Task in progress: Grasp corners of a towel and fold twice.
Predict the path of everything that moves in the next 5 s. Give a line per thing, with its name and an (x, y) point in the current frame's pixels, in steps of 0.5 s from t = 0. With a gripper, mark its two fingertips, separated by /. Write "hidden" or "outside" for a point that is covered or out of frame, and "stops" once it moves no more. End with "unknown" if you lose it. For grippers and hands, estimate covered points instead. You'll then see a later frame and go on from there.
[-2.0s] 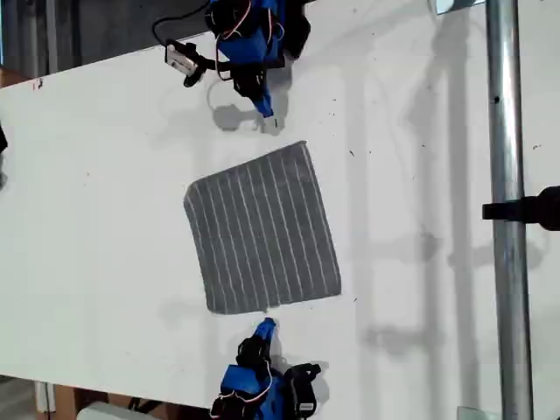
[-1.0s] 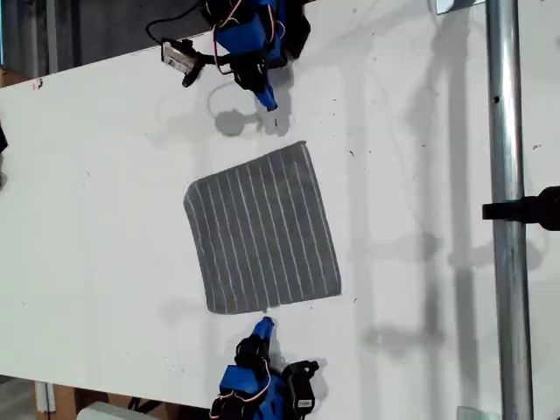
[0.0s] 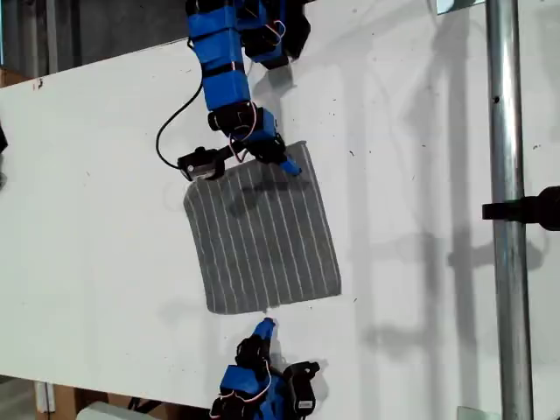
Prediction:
gray striped towel: (263, 233) (263, 233) (263, 233) (263, 230) (264, 231) (264, 231) (264, 231) (265, 231) (264, 231) (265, 230) (288, 229)
robot's left gripper: (270, 316)/(270, 317) (271, 316)/(271, 317) (271, 316)/(271, 317) (271, 316)/(271, 317) (273, 316)/(273, 317) (273, 321)/(273, 322) (329, 285)/(326, 291) (339, 288)/(322, 308) (336, 279)/(323, 298) (335, 273)/(334, 275) (349, 284)/(348, 286)
robot's right gripper: (279, 145)/(289, 166) (282, 142)/(291, 163) (293, 142)/(300, 156) (293, 144)/(294, 144) (292, 151)/(292, 151) (293, 152)/(293, 153) (294, 152)/(294, 152) (296, 152)/(296, 152) (297, 151)/(297, 152) (298, 152)/(298, 152) (323, 147)/(323, 147)

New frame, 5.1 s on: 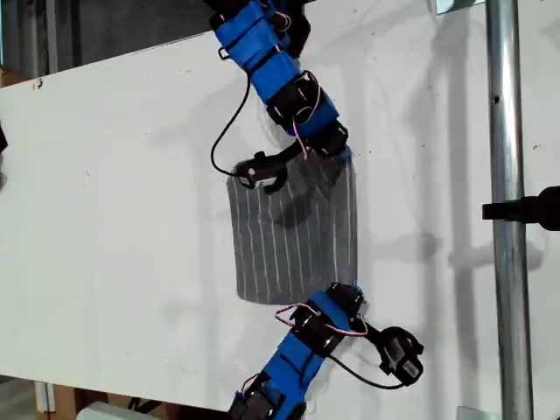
gray striped towel: (294, 229) (273, 228) (249, 227) (260, 227) (260, 225) (260, 223) (260, 223) (259, 233) (267, 183) (269, 168) (263, 198)
robot's left gripper: (357, 291)/(356, 293) (284, 283)/(283, 284) (240, 276)/(239, 277) (270, 286)/(270, 288) (272, 302)/(270, 322) (286, 336)/(287, 357) (299, 326)/(302, 340) stops
robot's right gripper: (335, 145)/(336, 146) (260, 158)/(260, 158) (219, 163)/(219, 163) (268, 156)/(268, 156) (264, 132)/(269, 148) (262, 97)/(263, 121) (261, 127)/(260, 152) (254, 156)/(254, 174) (262, 130)/(262, 130) (268, 117)/(268, 118) (252, 197)/(251, 197)

